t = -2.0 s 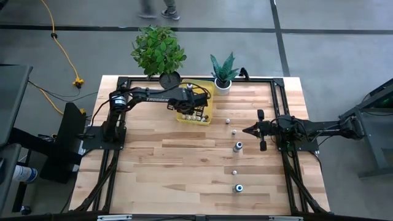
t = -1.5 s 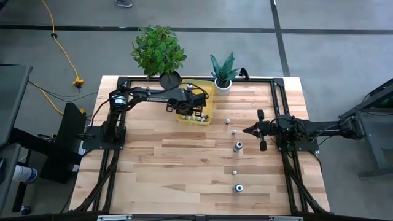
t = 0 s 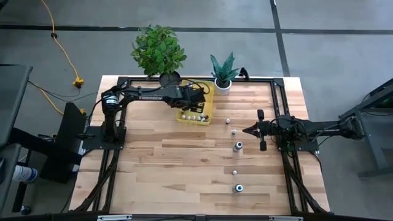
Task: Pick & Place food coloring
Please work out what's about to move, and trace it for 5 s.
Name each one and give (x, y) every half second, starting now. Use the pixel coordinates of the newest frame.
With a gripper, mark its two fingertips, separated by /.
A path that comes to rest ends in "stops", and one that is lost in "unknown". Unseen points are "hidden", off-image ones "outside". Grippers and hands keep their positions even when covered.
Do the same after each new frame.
robot's left gripper: (185, 104)/(192, 106) (210, 108)/(214, 115) (219, 111)/(218, 119) (224, 114)/(223, 122) (229, 117)/(228, 124) (228, 118)/(227, 125) (229, 118)/(229, 124) (228, 118)/(228, 125) (228, 119)/(228, 122) (230, 116)/(230, 118) (223, 103)/(224, 105)

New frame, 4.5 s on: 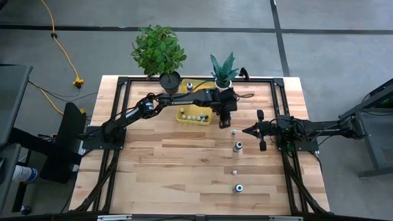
robot's left gripper: (230, 116)/(230, 118) (223, 103)/(224, 105) (207, 102)/(209, 103) (196, 100)/(198, 100) (190, 105)/(192, 106) (188, 108)/(190, 108) (188, 108)/(191, 108) (186, 108)/(191, 108) (194, 101)/(200, 102) (220, 105)/(223, 111) (226, 126)/(225, 133)

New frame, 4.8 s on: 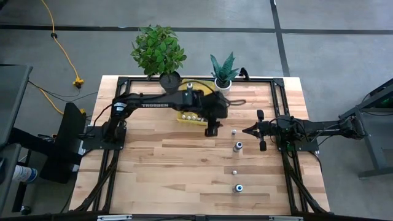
robot's left gripper: (223, 118)/(222, 125) (232, 139)/(229, 151) (237, 138)/(235, 150) (238, 139)/(237, 151) (241, 140)/(241, 152) (241, 140)/(241, 151) (241, 142)/(241, 149) (241, 142)/(242, 146) (227, 127)/(229, 130) (206, 100)/(210, 101) (200, 87)/(204, 89)

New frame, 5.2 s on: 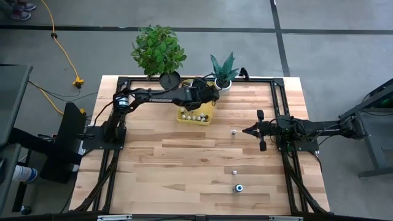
robot's left gripper: (200, 84)/(204, 85) (199, 82)/(203, 83) (198, 83)/(202, 84) (198, 83)/(202, 84) (197, 83)/(203, 84) (198, 81)/(204, 82) (217, 88)/(222, 92) (228, 117)/(227, 123) (235, 127)/(234, 134) stops

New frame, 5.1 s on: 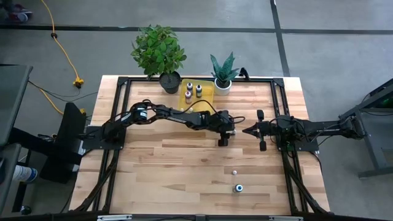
robot's left gripper: (235, 128)/(235, 135) (236, 129)/(236, 136) (236, 128)/(236, 134) (236, 129)/(236, 133) (236, 128)/(236, 130) (239, 120)/(240, 121) (227, 109)/(228, 110) (208, 102)/(209, 103) (198, 105)/(200, 105) (196, 105)/(197, 106) (196, 107)/(197, 108)

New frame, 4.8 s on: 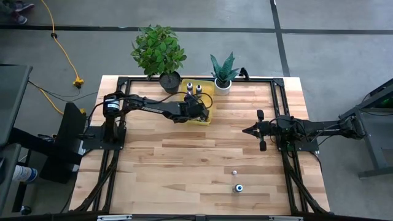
robot's left gripper: (196, 106)/(197, 107) (196, 108)/(198, 108) (195, 108)/(199, 109) (202, 101)/(208, 104) (221, 123)/(220, 131) (223, 154)/(219, 161) (233, 165)/(229, 171) (237, 167)/(233, 173) (238, 168)/(233, 174) stops

